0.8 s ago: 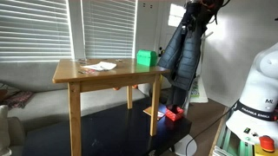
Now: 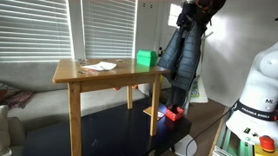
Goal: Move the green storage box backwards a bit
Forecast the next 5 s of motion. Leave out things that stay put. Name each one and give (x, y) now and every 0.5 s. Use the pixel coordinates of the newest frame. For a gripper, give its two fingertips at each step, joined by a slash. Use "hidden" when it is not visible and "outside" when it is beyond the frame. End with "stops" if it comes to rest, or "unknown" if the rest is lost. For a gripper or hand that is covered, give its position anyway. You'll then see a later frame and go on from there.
green storage box: (147, 58) (147, 58) (147, 58) (147, 58) (147, 58) (146, 58) (144, 58) (140, 58) (137, 58) (134, 58) (133, 57)
gripper: (184, 38)/(178, 35) (170, 45)/(164, 43) (164, 51)/(161, 50) (161, 53)/(160, 53) (158, 56)/(158, 56) (156, 58)/(156, 58) (153, 58)/(153, 58) (149, 58)/(149, 58) (143, 57)/(143, 57) (137, 57)/(137, 57) (134, 55)/(134, 55)

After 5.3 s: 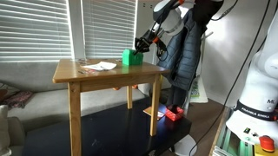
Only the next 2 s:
gripper: (134, 54)/(134, 54) (133, 54)/(133, 54) (141, 51)/(141, 51) (155, 37)/(149, 34) (167, 27)/(158, 24)

